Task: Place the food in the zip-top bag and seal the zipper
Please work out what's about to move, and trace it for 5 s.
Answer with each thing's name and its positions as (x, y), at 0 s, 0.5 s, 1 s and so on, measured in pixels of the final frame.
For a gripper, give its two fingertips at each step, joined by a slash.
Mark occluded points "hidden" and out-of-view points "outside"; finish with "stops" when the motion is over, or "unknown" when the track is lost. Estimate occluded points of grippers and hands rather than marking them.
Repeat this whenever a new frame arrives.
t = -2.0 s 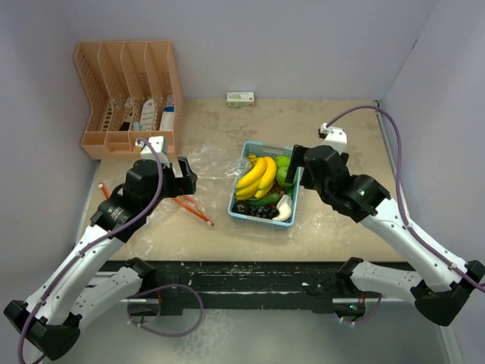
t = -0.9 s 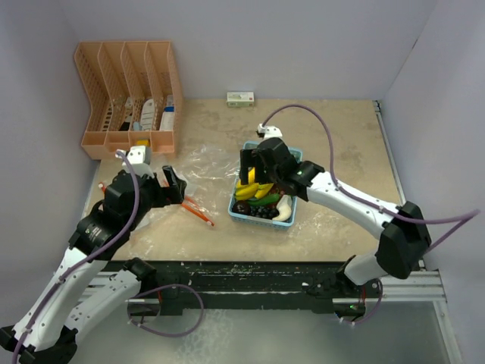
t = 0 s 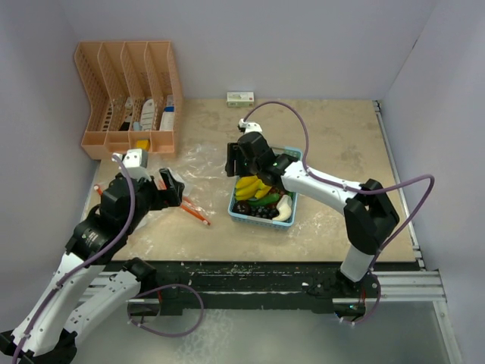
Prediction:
clear zip-top bag with orange zipper: (202, 181) (198, 181) (196, 181) (196, 181) (196, 181) (198, 178) (199, 176) (199, 171) (196, 160) (202, 157) (205, 158)
robot's left gripper: (155, 186)/(182, 184) (157, 188)/(184, 186) (126, 174)/(155, 167) (78, 180)/(107, 166) (77, 183)/(105, 169) (80, 184)/(109, 171) (79, 187)/(107, 173) (85, 184)/(114, 173) (139, 175)/(166, 175) (181, 165)/(200, 166) (191, 163)/(209, 164)
robot's right gripper: (226, 168)/(242, 166) (242, 165)/(242, 165) (197, 182)/(219, 166) (170, 211)/(187, 191) (176, 213)/(192, 193) (180, 208)/(196, 191) (191, 202)/(198, 196) (200, 190)/(200, 190) (214, 162)/(214, 162) (212, 172)/(212, 172) (211, 171)/(211, 171)

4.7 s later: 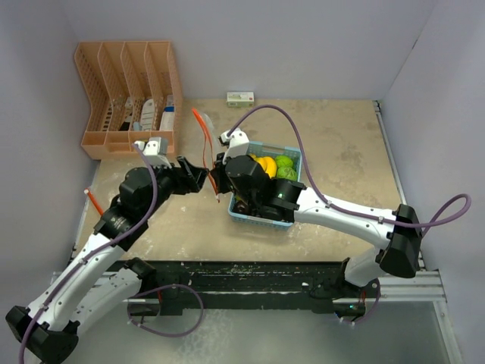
clear zip-top bag with orange zipper: (205, 157) (205, 159) (205, 161) (201, 165) (195, 171) (190, 178) (187, 181) (184, 185) (185, 185) (186, 186) (183, 188)
robot's left gripper: (189, 168)/(207, 169) (193, 162)/(209, 162) (195, 158)/(209, 158) (202, 157)/(208, 157) (202, 160)/(202, 160) (185, 177)/(185, 177) (179, 180)/(179, 180) (180, 182)/(180, 182) (185, 182)/(185, 182) (174, 187)/(174, 187) (170, 184)/(170, 184)
robot's right gripper: (212, 171)/(212, 171) (210, 172)/(211, 172) (207, 176)/(207, 176) (206, 178)/(206, 178) (221, 172)/(221, 172) (239, 178)/(239, 178) (226, 184)/(250, 175) (202, 183)/(225, 168) (188, 181)/(210, 166) (218, 168)/(218, 168) (224, 169)/(235, 165)

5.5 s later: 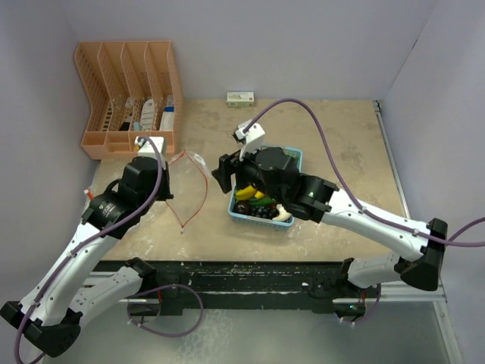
clear zip-top bag with orange zipper: (180, 190) (181, 187) (185, 187) (185, 187) (185, 187) (185, 187) (192, 185) (203, 182) (203, 181) (206, 180) (204, 176)
bunch of yellow bananas: (256, 177) (256, 177) (256, 177) (256, 178) (257, 179) (261, 168) (256, 166) (245, 174) (230, 176) (226, 180) (228, 188)
robot's left gripper: (168, 181)/(168, 181) (166, 173)/(166, 173) (177, 179)/(177, 179) (177, 179)/(177, 179) (177, 179)/(177, 179) (178, 179)/(178, 179) (185, 179)/(185, 179) (197, 174)/(197, 174) (200, 171)/(200, 171) stops
robot's right gripper: (213, 170)/(233, 158) (250, 166)/(273, 163) (253, 168)/(277, 167) (245, 159)/(265, 159) (259, 164)/(266, 164) (264, 154)/(271, 154) (262, 152)/(269, 151) (251, 155)/(257, 154) (235, 159)/(239, 158) (230, 165)/(234, 165) (233, 178)/(239, 179)

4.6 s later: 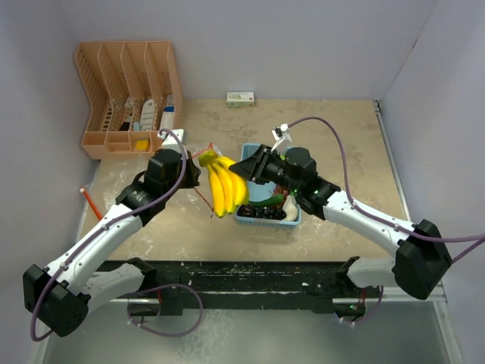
clear zip-top bag with orange zipper: (207, 180) (203, 175) (208, 173) (215, 172) (222, 173) (225, 175) (226, 176) (226, 176) (226, 175) (225, 170) (212, 166)
bunch of yellow bananas: (226, 181) (228, 190) (229, 185) (232, 183) (238, 185) (239, 186) (239, 187) (239, 187) (235, 186) (232, 179) (211, 172)
robot's left gripper: (199, 170)/(199, 170) (207, 171)/(207, 171) (219, 170)/(219, 170) (225, 187)/(225, 187) (230, 192)/(230, 192) (231, 193)/(231, 193) (230, 193)/(230, 193) (230, 193)/(230, 193) (230, 193)/(230, 193) (229, 192)/(229, 192) (206, 169)/(206, 169)
robot's right gripper: (231, 167)/(235, 168) (231, 176)/(237, 177) (226, 166)/(232, 167) (236, 164)/(242, 165) (240, 168)/(252, 170) (241, 163)/(263, 165) (262, 185)/(277, 185) (257, 183)/(267, 182) (250, 180)/(261, 179) (247, 177)/(247, 177) (240, 157)/(240, 157)

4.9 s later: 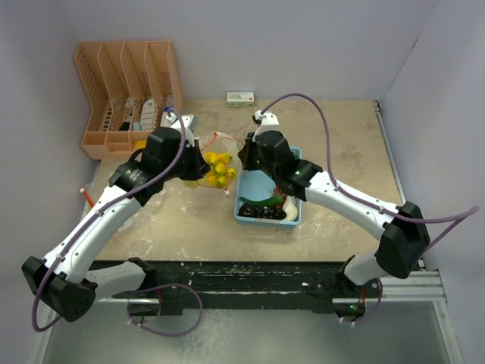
clear zip-top bag with orange zipper: (214, 164) (204, 177) (195, 191) (190, 198) (194, 195) (196, 194) (196, 194) (196, 194) (196, 194) (198, 192) (200, 194)
bunch of yellow bananas: (213, 170) (202, 183) (190, 196) (184, 203) (187, 201) (189, 201) (189, 201) (189, 201) (189, 201) (190, 199) (194, 200)
dark green cucumber: (262, 201) (262, 201) (262, 201) (262, 200) (260, 197) (257, 193) (256, 188) (258, 173) (241, 170) (227, 194) (217, 200)
robot's left gripper: (210, 168)/(210, 168) (187, 169)/(187, 169) (179, 169)/(179, 169) (190, 179)/(190, 179) (193, 174)/(193, 174) (195, 175)/(195, 175) (196, 175)/(196, 175) (196, 176)/(196, 176) (192, 174)/(192, 174) (197, 170)/(197, 170) (200, 172)/(200, 172)
robot's right gripper: (240, 153)/(240, 153) (236, 161)/(239, 161) (249, 167)/(273, 164) (257, 199)/(280, 198) (259, 200)/(281, 201) (266, 198)/(273, 198) (259, 204)/(267, 203) (265, 192)/(266, 192) (248, 193)/(249, 192) (237, 218)/(237, 217) (232, 219)/(233, 219)

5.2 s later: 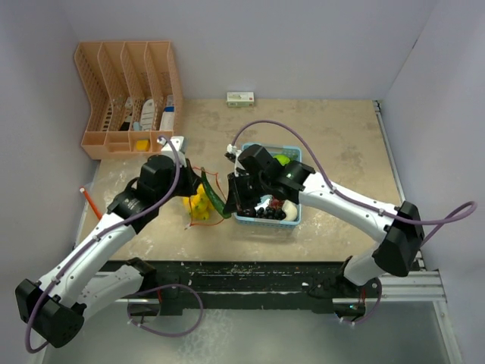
clear zip-top bag with orange zipper: (201, 197) (207, 196) (212, 197) (210, 195) stops
bunch of yellow bananas: (196, 201) (202, 201) (207, 202) (206, 200) stops
dark green cucumber: (214, 195) (216, 188) (218, 183) stops
white mushroom: (289, 209) (289, 209) (289, 209) (289, 209) (289, 209) (290, 209) (293, 206) (294, 205) (294, 205) (295, 203) (268, 171)
robot's left gripper: (202, 179)/(202, 179) (208, 183)/(208, 183) (211, 185)/(211, 185) (210, 180)/(210, 180) stops
robot's right gripper: (227, 210)/(228, 210) (231, 207)/(232, 207) (219, 186)/(235, 186) (240, 178)/(258, 179) (273, 212)/(292, 212) (276, 213)/(292, 212) (288, 205)/(288, 205) (285, 193)/(299, 192) (287, 194)/(296, 194) (294, 193)/(294, 193) (270, 156)/(270, 156)

